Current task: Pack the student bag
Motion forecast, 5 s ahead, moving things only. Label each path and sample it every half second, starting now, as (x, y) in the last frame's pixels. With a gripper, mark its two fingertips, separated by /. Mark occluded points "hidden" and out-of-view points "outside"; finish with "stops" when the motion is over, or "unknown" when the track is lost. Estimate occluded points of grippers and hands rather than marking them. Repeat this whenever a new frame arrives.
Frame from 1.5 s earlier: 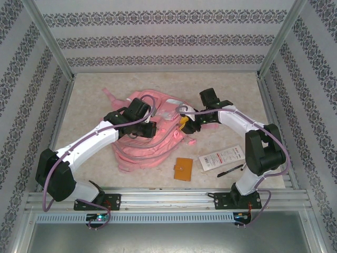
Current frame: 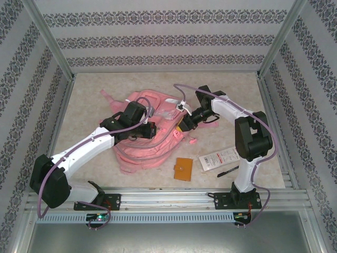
pink backpack: (150, 130) (150, 130) (151, 130) (151, 128) (151, 126) (152, 124) (151, 124) (150, 123) (148, 122) (145, 122) (144, 123)
robot's left gripper: (155, 131)/(155, 131) (155, 131)/(155, 131) (155, 131)/(155, 131) (157, 132)/(157, 132) (158, 132)/(158, 132) (161, 128)/(161, 128) (162, 126)/(162, 126) (156, 123)/(163, 122) (158, 141)/(166, 139) (150, 146)/(158, 142) (149, 143)/(149, 143)
robot's right gripper: (177, 130)/(178, 128) (177, 128)/(177, 128) (182, 127)/(182, 127) (175, 138)/(175, 138) (161, 150)/(161, 150) (170, 137)/(176, 136) (170, 127)/(174, 131) (165, 126)/(165, 126) (158, 127)/(158, 127) stops

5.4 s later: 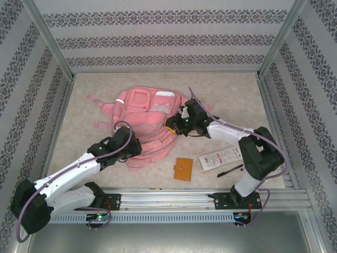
pink backpack: (145, 124) (153, 124) (155, 122) (158, 120) (163, 119) (165, 118) (165, 118) (164, 118) stops
robot's left gripper: (140, 147)/(140, 147) (161, 144)/(161, 144) (150, 144)/(150, 144) (161, 139)/(161, 139) (138, 134)/(138, 134) (141, 125)/(146, 125) (152, 145)/(155, 150) (156, 140)/(158, 144) (156, 135)/(158, 139) (153, 134)/(156, 139) (152, 133)/(154, 136)
robot's right gripper: (165, 126)/(168, 128) (164, 131)/(170, 139) (173, 131)/(173, 131) (167, 131)/(173, 140) (174, 132)/(174, 132) (176, 132)/(176, 132) (173, 129)/(173, 129) (172, 130)/(172, 130) (171, 129)/(171, 129) (168, 128)/(168, 128) (165, 130)/(165, 130)

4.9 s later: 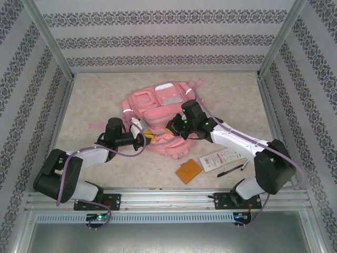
pink backpack: (162, 118) (162, 120) (161, 120) (158, 119) (159, 119) (164, 117) (168, 116) (171, 117) (170, 121) (170, 122) (168, 117)
robot's left gripper: (152, 133)/(154, 136) (153, 134)/(154, 140) (153, 140)/(153, 140) (154, 136)/(155, 143) (155, 139)/(155, 140) (152, 133)/(152, 133) (143, 125)/(143, 125) (136, 119)/(136, 119) (133, 109)/(138, 110) (160, 125)/(164, 134) (170, 130)/(170, 131)
robot's right gripper: (165, 129)/(165, 129) (164, 132)/(164, 132) (164, 133)/(164, 133) (165, 130)/(165, 130) (164, 130)/(164, 130) (170, 126)/(170, 126) (179, 124)/(179, 124) (180, 124)/(180, 124) (174, 130)/(181, 135) (198, 133)/(208, 139) (202, 138)/(213, 142)

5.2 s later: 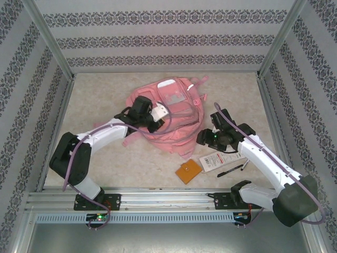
pink backpack: (167, 115) (160, 115) (159, 115) (156, 115) (154, 116) (154, 116) (155, 118) (154, 115) (154, 115) (147, 116) (141, 114)
orange wallet: (189, 171) (189, 171) (180, 168) (173, 150) (166, 131) (158, 113) hidden hidden hidden hidden hidden
flat white packet with barcode: (222, 158) (222, 158) (222, 158) (222, 158) (222, 158) (222, 158) (222, 158) (222, 158) (222, 158) (216, 154) (204, 150)
robot's left gripper: (163, 120)/(163, 121) (153, 110)/(153, 110) (151, 109)/(151, 109) (149, 109)/(149, 109) (147, 106)/(147, 106) (148, 105)/(148, 105) (148, 101)/(148, 101) (146, 101)/(146, 101) (145, 105)/(145, 105) (137, 109)/(137, 109) (148, 114)/(155, 122)
robot's right gripper: (200, 141)/(210, 145) (192, 166)/(201, 174) (187, 164)/(190, 169) (187, 162)/(187, 162) (183, 135)/(183, 135) (161, 110)/(161, 110) (148, 107)/(148, 107) (160, 105)/(163, 111) (206, 140)/(213, 150) (209, 158)/(215, 165) (198, 145)/(208, 150)

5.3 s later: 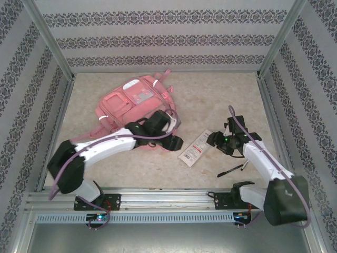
pink backpack: (138, 112) (137, 111) (137, 111) (137, 111) (137, 111) (137, 111) (138, 112) (139, 114) (152, 121) stops
flat white packet with barcode: (197, 148) (197, 148) (193, 148) (190, 146) (190, 141) (193, 138) (201, 138) (180, 140) (156, 122) (155, 115) (154, 118)
robot's left gripper: (172, 140)/(181, 144) (186, 149)/(196, 152) (185, 150)/(196, 152) (189, 151)/(189, 151) (187, 140)/(187, 140) (177, 136)/(185, 136) (144, 119)/(156, 124) (146, 112)/(146, 112) (154, 108)/(154, 108) stops
robot's right gripper: (209, 142)/(217, 147) (205, 142)/(210, 145) (200, 142)/(203, 144) (196, 140)/(198, 143) (196, 132)/(203, 137) (189, 133)/(189, 133) (200, 135)/(200, 135) (176, 144)/(176, 144) (155, 116)/(155, 116) (156, 112)/(160, 117) (160, 120)/(165, 127)

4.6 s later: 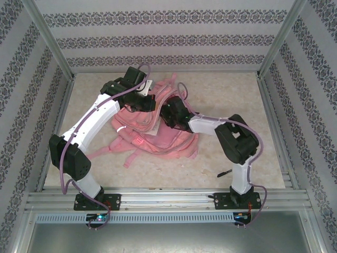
pink backpack: (153, 122) (153, 122) (152, 119) (157, 124) (166, 130) (169, 131) (167, 132) (165, 129) (163, 122) stops
robot's left gripper: (153, 107)/(153, 107) (153, 109)/(153, 109) (152, 107)/(152, 107) (145, 106)/(153, 106) (132, 121)/(139, 120) (130, 126)/(137, 125) (126, 136)/(133, 135) (135, 130)/(141, 134) (146, 130)/(146, 139) (143, 134)/(143, 139) (151, 137)/(151, 137)
robot's right gripper: (160, 112)/(163, 117) (158, 123)/(163, 129) (149, 121)/(150, 123) (165, 120)/(168, 124) (189, 132)/(195, 136) (206, 137)/(213, 138) (182, 140)/(184, 140) (169, 131)/(169, 131) (192, 119)/(209, 116) (208, 126)/(224, 128) (179, 135)/(187, 136)

